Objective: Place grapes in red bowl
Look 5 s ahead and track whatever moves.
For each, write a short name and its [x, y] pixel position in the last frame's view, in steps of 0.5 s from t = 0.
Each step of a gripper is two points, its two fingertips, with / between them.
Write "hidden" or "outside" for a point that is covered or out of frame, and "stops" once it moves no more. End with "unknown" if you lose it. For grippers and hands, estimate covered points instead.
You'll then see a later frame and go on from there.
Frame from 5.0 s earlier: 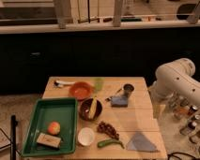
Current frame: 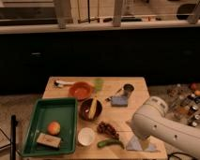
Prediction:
robot's right gripper: [145, 146]/[129, 122] [142, 147]/[125, 124] [139, 146]/[122, 124] [137, 146]/[120, 124] [135, 146]/[118, 125] [134, 148]/[118, 127] [133, 149]/[116, 128] [128, 146]/[111, 126] [121, 142]/[104, 123] [117, 138]/[99, 121] [115, 136]/[97, 119]

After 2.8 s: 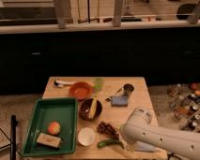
bunch of dark red grapes: [108, 130] [108, 130] [108, 130] [108, 130] [108, 130] [108, 130] [108, 130] [107, 129] [107, 127] [106, 125] [106, 124]
robot's right gripper: [133, 149]/[117, 128] [130, 147]/[113, 127] [124, 143]/[107, 124] [118, 140]/[101, 122] [116, 136]/[98, 119] [114, 136]/[97, 120] [116, 136]/[99, 121] [117, 136]/[102, 122] [113, 132]/[107, 126] [111, 129]/[110, 128] [114, 126]/[113, 125]

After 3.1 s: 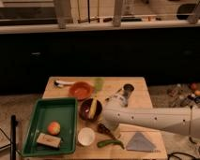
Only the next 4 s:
bunch of dark red grapes: [107, 130] [107, 129] [107, 127] [106, 125] [106, 123] [106, 121] [105, 119] [105, 118] [104, 116]
robot's right gripper: [116, 136]/[100, 121] [117, 136]/[103, 123] [112, 131]/[108, 127] [111, 129]/[110, 128] [114, 125]/[113, 124] [115, 125]/[112, 121] [117, 126]/[107, 116] [111, 118]/[110, 116] [109, 114]/[108, 113]

